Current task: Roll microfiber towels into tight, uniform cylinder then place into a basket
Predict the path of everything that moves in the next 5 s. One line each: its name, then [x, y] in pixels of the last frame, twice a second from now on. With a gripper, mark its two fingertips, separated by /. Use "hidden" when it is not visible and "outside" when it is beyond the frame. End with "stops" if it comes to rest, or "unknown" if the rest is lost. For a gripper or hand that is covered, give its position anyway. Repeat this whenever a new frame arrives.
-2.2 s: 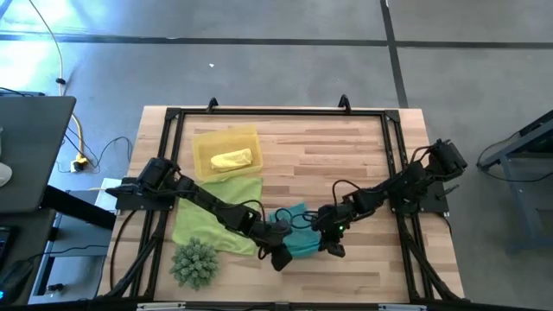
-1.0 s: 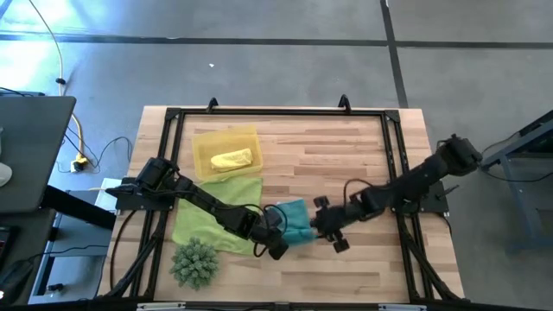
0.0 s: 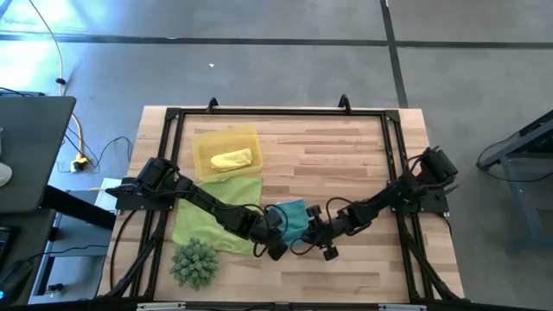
teal microfiber towel: [289, 224] [289, 224] [290, 224] [290, 223] [290, 224] [292, 231] [292, 234] [292, 234] [291, 237] [290, 241] [290, 241]
robot's left gripper: [277, 238]/[277, 238] [275, 238]/[276, 246] [263, 231]/[264, 240] [284, 244]/[282, 254] [278, 237]/[276, 246] [278, 246]/[278, 247] [281, 250]/[281, 250] [282, 249]/[282, 249] [282, 252]/[282, 253] [280, 260]/[280, 261] [278, 266]/[278, 267]
robot's right gripper: [308, 243]/[305, 235] [312, 245]/[308, 234] [311, 245]/[308, 234] [311, 244]/[307, 233] [311, 244]/[307, 233] [314, 240]/[311, 229] [315, 255]/[310, 243] [318, 264]/[312, 254] [312, 256]/[309, 249] [312, 255]/[311, 255] [310, 266]/[310, 266]

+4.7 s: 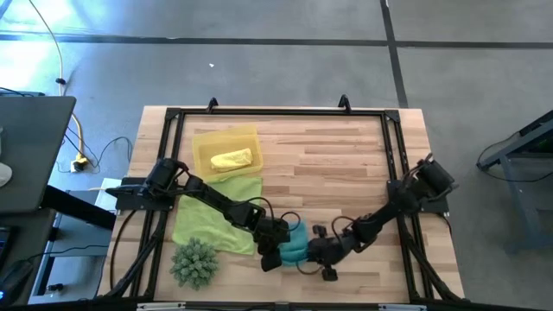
teal microfiber towel: [289, 243] [291, 240] [292, 236] [291, 232] [290, 232] [290, 232] [290, 232] [290, 233] [290, 235] stops
robot's left gripper: [278, 265]/[278, 265] [278, 265]/[279, 265] [276, 244]/[277, 244] [273, 241]/[273, 241] [273, 242]/[273, 242] [273, 242]/[274, 242] [274, 242]/[274, 242] [274, 242]/[274, 242] [275, 252]/[276, 253] [275, 254]/[275, 254] [277, 250]/[278, 254]
robot's right gripper: [309, 261]/[309, 260] [309, 265]/[309, 265] [306, 255]/[306, 255] [305, 254]/[305, 254] [317, 259]/[312, 252] [310, 254]/[305, 249] [308, 252]/[304, 242] [307, 254]/[301, 244] [305, 247]/[304, 243] [305, 257]/[305, 257] [307, 258]/[307, 258]

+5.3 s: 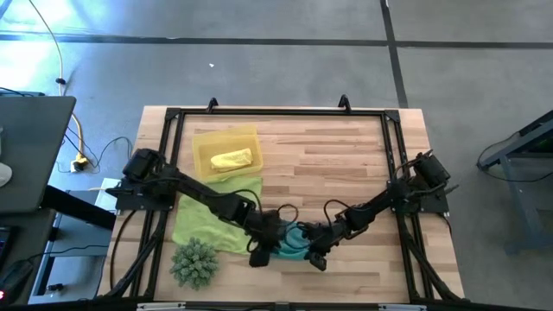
robot's left gripper: [280, 249]/[278, 254] [280, 247]/[276, 258] [278, 245]/[274, 256] [273, 270]/[273, 270] [269, 267]/[270, 267] [271, 265]/[271, 265] [274, 261]/[274, 262] [275, 260]/[275, 260] [275, 260]/[275, 260] [277, 261]/[277, 261] [280, 265]/[280, 266]
robot's right gripper: [307, 258]/[307, 258] [306, 257]/[306, 257] [306, 256]/[306, 256] [304, 256]/[304, 256] [304, 258]/[304, 257] [322, 263]/[316, 252] [318, 282]/[312, 277] [306, 262]/[302, 256] [308, 259]/[304, 252] [310, 260]/[303, 247] [306, 250]/[305, 247]

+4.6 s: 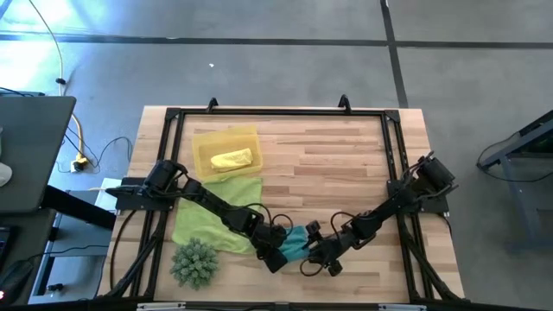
teal microfiber towel: [290, 244] [291, 245] [289, 245] [286, 245] [285, 245] [285, 245] [285, 244] [285, 244] [287, 248] [289, 251] [290, 259]
robot's left gripper: [277, 261]/[277, 262] [281, 266]/[282, 267] [278, 265]/[279, 269] [263, 252]/[264, 259] [278, 264]/[276, 275] [279, 260]/[276, 272] [276, 251]/[274, 264] [273, 254]/[274, 257] [276, 267]/[276, 268] [276, 268]/[277, 269] [275, 275]/[275, 275]
robot's right gripper: [309, 260]/[303, 248] [305, 248]/[305, 248] [307, 251]/[306, 250] [307, 252]/[307, 250] [306, 251]/[306, 249] [305, 250]/[305, 247] [305, 250]/[305, 247] [304, 251]/[304, 248] [311, 257]/[307, 248] [317, 263]/[313, 255] [313, 256]/[309, 249]

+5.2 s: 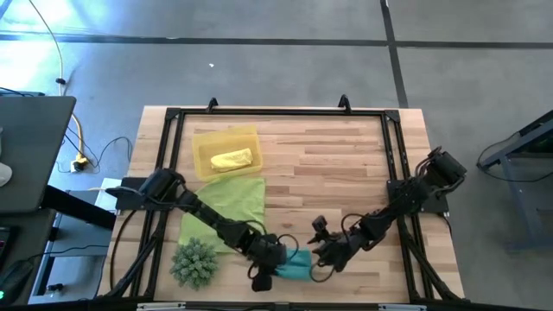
teal microfiber towel: [291, 263] [296, 254] [299, 247] stops
robot's left gripper: [276, 273]/[276, 274] [283, 260]/[283, 261] [286, 257]/[287, 258] [285, 257]/[285, 257] [285, 257]/[285, 257] [284, 257]/[285, 257] [285, 257]/[285, 257] [285, 257]/[285, 257] [285, 257]/[285, 257] [285, 258]/[286, 262] [276, 248]/[277, 258]
robot's right gripper: [311, 251]/[307, 243] [309, 241]/[307, 232] [315, 256]/[312, 248] [321, 260]/[318, 252] [318, 255]/[314, 246] [316, 253]/[313, 242] [320, 254]/[315, 240] [320, 259]/[315, 245] [319, 253]/[314, 241] [319, 250]/[319, 249] [320, 253]/[320, 253]

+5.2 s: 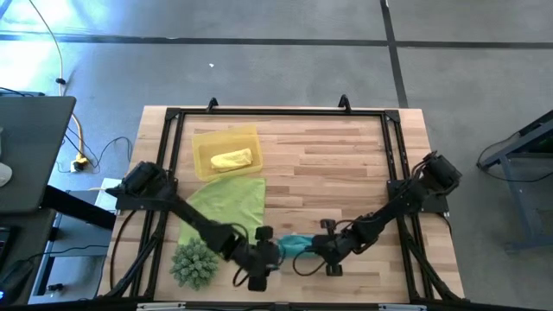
robot's left gripper: [281, 256]/[280, 266] [286, 249]/[285, 259] [285, 241]/[284, 250] [282, 257]/[282, 258] [282, 256]/[282, 256] [284, 251]/[284, 251] [284, 252]/[284, 252] [283, 255]/[283, 256] [281, 246]/[283, 250] [272, 238]/[271, 244] [276, 239]/[276, 249]
robot's right gripper: [320, 253]/[320, 253] [317, 253]/[317, 253] [315, 254]/[315, 254] [317, 254]/[316, 248] [325, 261]/[321, 254] [321, 270]/[317, 261] [316, 257]/[311, 250] [313, 249]/[311, 240] [312, 245]/[312, 244] [309, 250]/[309, 249] [306, 254]/[306, 253]

